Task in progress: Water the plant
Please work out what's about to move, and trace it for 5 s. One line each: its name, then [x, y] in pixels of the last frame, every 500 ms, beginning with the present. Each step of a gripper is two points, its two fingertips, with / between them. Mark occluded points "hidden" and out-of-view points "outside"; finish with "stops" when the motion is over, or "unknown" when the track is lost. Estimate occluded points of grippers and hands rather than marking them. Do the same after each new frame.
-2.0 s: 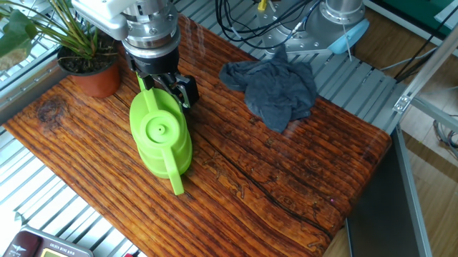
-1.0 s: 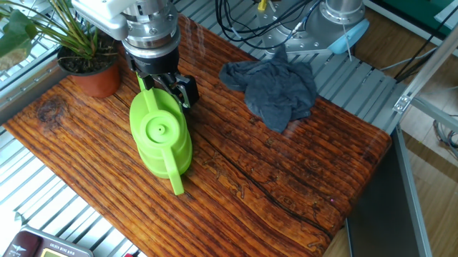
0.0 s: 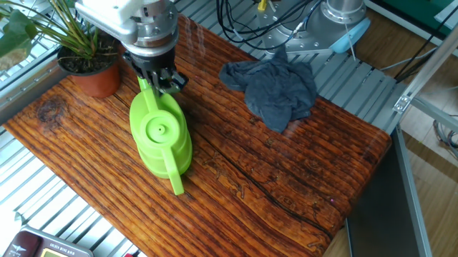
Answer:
gripper: [160, 92]/[160, 92] [159, 86]/[158, 86] [143, 97]/[142, 97] [144, 98]/[143, 98] [157, 96]/[152, 98] [166, 91]/[149, 98] [170, 89]/[148, 98] [170, 91]/[148, 100] [168, 94]/[146, 103] [163, 97]/[141, 105] [163, 101]/[141, 110]

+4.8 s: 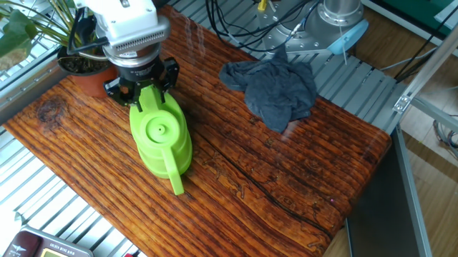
green watering can: [160, 133] [160, 133] [160, 133] [161, 133] [162, 132] [166, 133] [169, 135] [170, 139] [168, 143] [170, 149] [173, 154]
gripper: [162, 99]/[141, 107] [162, 104]/[143, 112] [161, 107]/[147, 113] [157, 109]/[151, 112] [155, 110]/[155, 110] [160, 108]/[159, 108] [164, 109]/[163, 110] [165, 112]/[165, 113] [163, 117]/[163, 117] [162, 121]/[162, 121] [169, 127]/[168, 127]

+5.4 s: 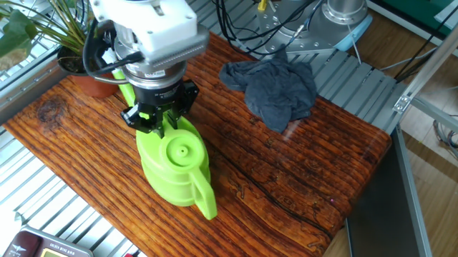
green watering can: [172, 155] [171, 153] [171, 150] [170, 148] [167, 141] [163, 135] [168, 137] [171, 137] [170, 134] stops
gripper: [168, 129]/[168, 129] [167, 129]/[167, 129] [170, 128]/[170, 129] [170, 123]/[169, 124] [165, 116]/[165, 116] [161, 109]/[161, 109] [166, 110]/[165, 110] [168, 109]/[168, 110] [164, 103]/[164, 103] [164, 99]/[163, 100] [163, 98]/[163, 98]

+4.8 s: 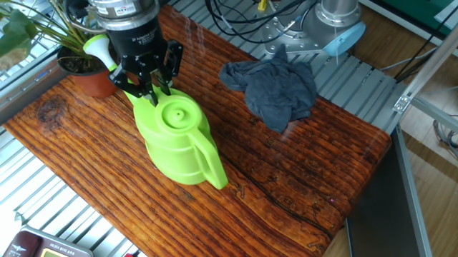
green watering can: [170, 131] [169, 131] [169, 131] [167, 130] [167, 129] [167, 128] [167, 127] [166, 125] [166, 123] [168, 121] [169, 120]
gripper: [163, 98]/[163, 99] [162, 97]/[162, 98] [162, 97]/[161, 97] [159, 95]/[159, 95] [158, 92]/[157, 93] [157, 92]/[157, 92] [157, 90]/[157, 90] [157, 88]/[157, 88] [157, 85]/[156, 85] [158, 82]/[157, 83] [159, 81]/[159, 82]

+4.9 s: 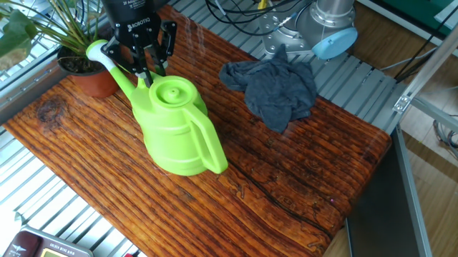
gripper: [159, 82]/[159, 82] [161, 79]/[160, 79] [164, 78]/[163, 78] [167, 77]/[167, 77] [166, 76]/[166, 76] [164, 76]/[164, 76] [168, 76]/[167, 76] [159, 78]/[159, 78] [158, 77]/[158, 77] [161, 78]/[160, 78] [168, 74]/[167, 74]

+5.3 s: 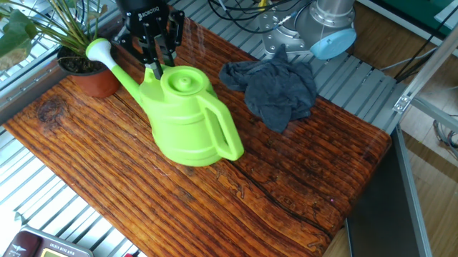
green watering can: [178, 113] [177, 108] [176, 104] [176, 102] [176, 101] [176, 100] [174, 96] [173, 92] [172, 90] stops
gripper: [169, 73]/[169, 73] [171, 71]/[171, 71] [169, 67]/[168, 67] [165, 61]/[165, 61] [165, 59]/[165, 60] [166, 58]/[165, 59] [164, 55]/[163, 55] [161, 50]/[161, 50] [160, 47]/[159, 48] stops

